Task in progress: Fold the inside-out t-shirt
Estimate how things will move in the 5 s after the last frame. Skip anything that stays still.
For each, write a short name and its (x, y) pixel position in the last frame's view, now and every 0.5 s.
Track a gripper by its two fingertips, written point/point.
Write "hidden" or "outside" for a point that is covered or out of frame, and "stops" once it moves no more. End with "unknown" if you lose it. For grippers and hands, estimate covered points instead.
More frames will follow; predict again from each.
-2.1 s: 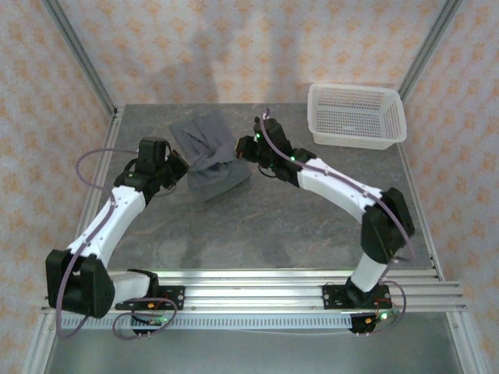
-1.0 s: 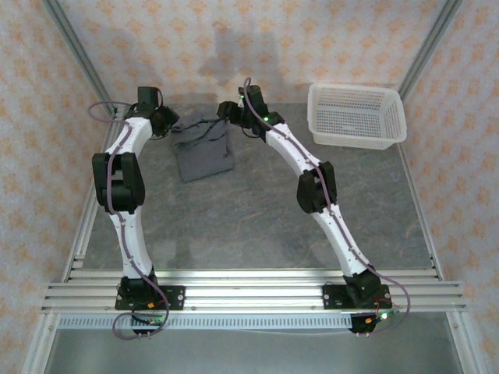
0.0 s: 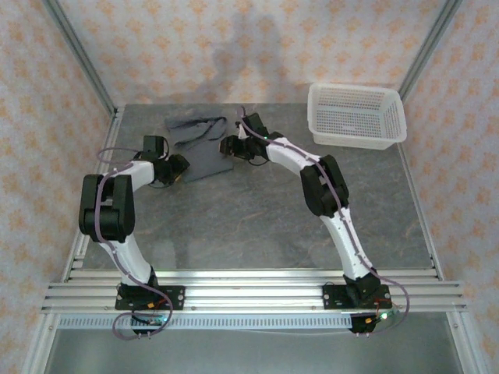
dark grey t-shirt: (201, 147) (212, 168) (222, 188) (229, 201) (229, 201) (229, 199) (229, 198) (229, 198) (229, 198) (230, 198) (234, 199)
robot's left gripper: (178, 174)/(186, 166) (186, 173)/(186, 173) (193, 220)/(199, 215) (190, 206)/(199, 199) (201, 197)/(204, 195) (196, 168)/(199, 164) (186, 158)/(190, 150) (181, 172)/(191, 163) (194, 176)/(203, 168) (197, 175)/(204, 166) (217, 168)/(225, 161)
robot's right gripper: (221, 149)/(232, 152) (225, 165)/(225, 165) (250, 212)/(253, 213) (256, 175)/(264, 179) (253, 179)/(254, 180) (252, 154)/(253, 155) (248, 135)/(256, 140) (255, 155)/(265, 159) (247, 161)/(257, 164) (242, 163)/(251, 166) (242, 163)/(251, 166)

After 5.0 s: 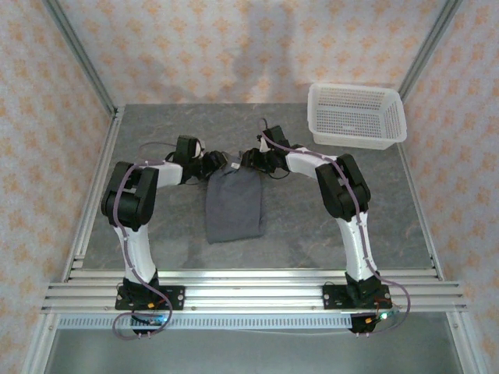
dark grey t-shirt: (234, 199) (234, 198) (233, 198) (233, 198) (232, 197) (222, 117) (230, 190) (231, 188) stops
robot's left gripper: (217, 168)/(225, 161) (218, 165)/(218, 165) (215, 166)/(215, 166) (215, 166)/(215, 166) (214, 164)/(214, 164) (191, 112)/(191, 111) (199, 190)/(199, 189) (203, 171)/(204, 171) (200, 179)/(205, 177) (201, 172)/(208, 169) (206, 201)/(216, 198)
robot's right gripper: (242, 163)/(251, 166) (254, 160)/(266, 164) (256, 164)/(268, 168) (249, 166)/(259, 169) (250, 164)/(250, 164) (254, 113)/(254, 113) (256, 189)/(256, 189) (256, 167)/(256, 167) (255, 167)/(261, 169) (249, 169)/(256, 169) (251, 178)/(259, 179)

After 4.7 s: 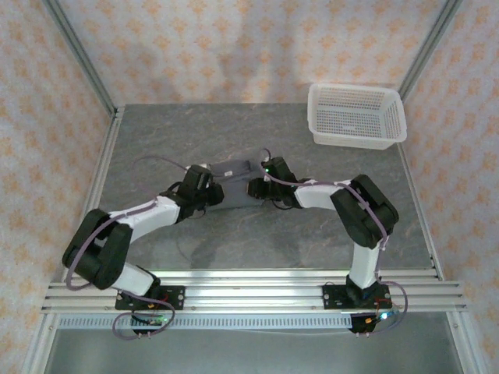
dark grey t-shirt: (233, 185) (233, 186) (232, 186) (232, 186) (209, 177) (186, 169) (163, 160) (152, 145) (140, 129) (132, 120) (132, 120)
robot's left gripper: (214, 193)/(220, 191) (203, 178)/(213, 174) (191, 170)/(207, 164) (182, 189)/(205, 184) (169, 204)/(190, 191) (165, 201)/(177, 183) (165, 177)/(169, 166) (159, 142)/(163, 132) (130, 134)/(134, 121) (152, 127)/(164, 110) (168, 166)/(196, 161)
robot's right gripper: (250, 188)/(256, 188) (248, 156)/(258, 158) (251, 167)/(264, 170) (253, 186)/(261, 191) (192, 173)/(201, 178) (246, 150)/(258, 158) (280, 163)/(294, 170) (285, 157)/(300, 164) (287, 150)/(303, 157) (320, 148)/(339, 156) (360, 177)/(383, 187)

